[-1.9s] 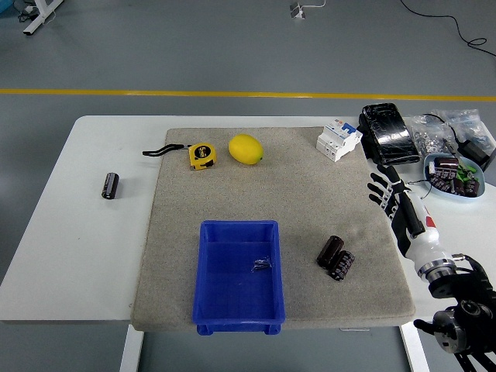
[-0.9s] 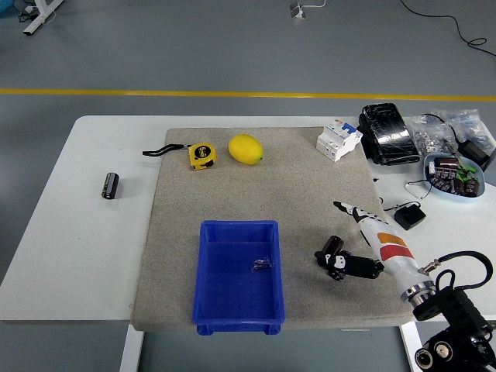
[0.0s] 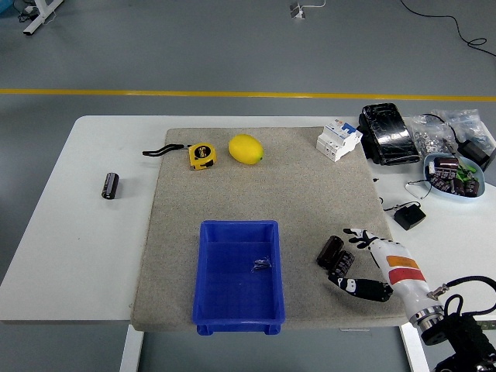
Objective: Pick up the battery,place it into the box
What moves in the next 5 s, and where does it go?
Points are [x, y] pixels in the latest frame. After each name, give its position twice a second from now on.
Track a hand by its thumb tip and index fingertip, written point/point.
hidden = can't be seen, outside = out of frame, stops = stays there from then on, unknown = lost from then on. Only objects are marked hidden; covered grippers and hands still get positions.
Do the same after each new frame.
black cylindrical battery with white print: [342, 265] [342, 265] [342, 265] [342, 265] [342, 264] [328, 258] [263, 269] [227, 286] [225, 291] [226, 288] [226, 287]
white and black robot hand: [329, 277]/[344, 230] [328, 282]/[343, 239] [328, 278]/[341, 239] [328, 277]/[341, 245] [329, 274]/[342, 244] [315, 270]/[327, 238] [252, 284]/[260, 246] [215, 292]/[217, 235] [238, 254]/[244, 188] [286, 235]/[298, 177] [314, 250]/[326, 196]

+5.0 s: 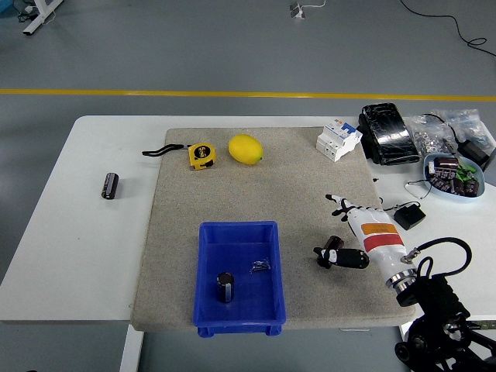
dark brown cylindrical battery: [330, 252] [330, 252] [330, 252] [330, 252] [331, 252] [332, 249] [314, 233] [270, 228] [252, 255] [256, 275] [256, 275]
white and black robot hand: [314, 250]/[326, 196] [314, 262]/[323, 208] [317, 265]/[325, 212] [318, 268]/[326, 219] [319, 270]/[327, 226] [320, 266]/[328, 229] [303, 252]/[312, 216] [260, 249]/[264, 208] [235, 259]/[233, 202] [237, 251]/[239, 181] [288, 175]/[308, 109]

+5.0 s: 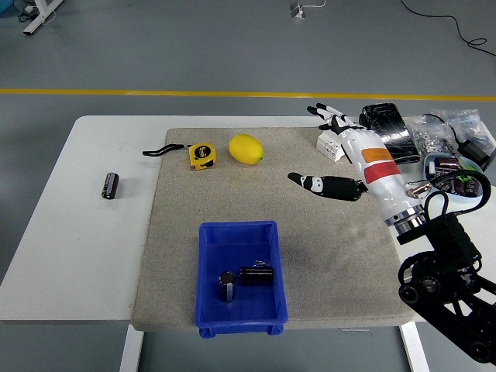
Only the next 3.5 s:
white and black robot hand: [288, 175]/[308, 109] [354, 135]/[368, 82] [443, 127]/[415, 118] [457, 134]/[422, 136] [446, 143]/[405, 157] [447, 136]/[393, 145] [454, 138]/[392, 140] [460, 152]/[400, 153]

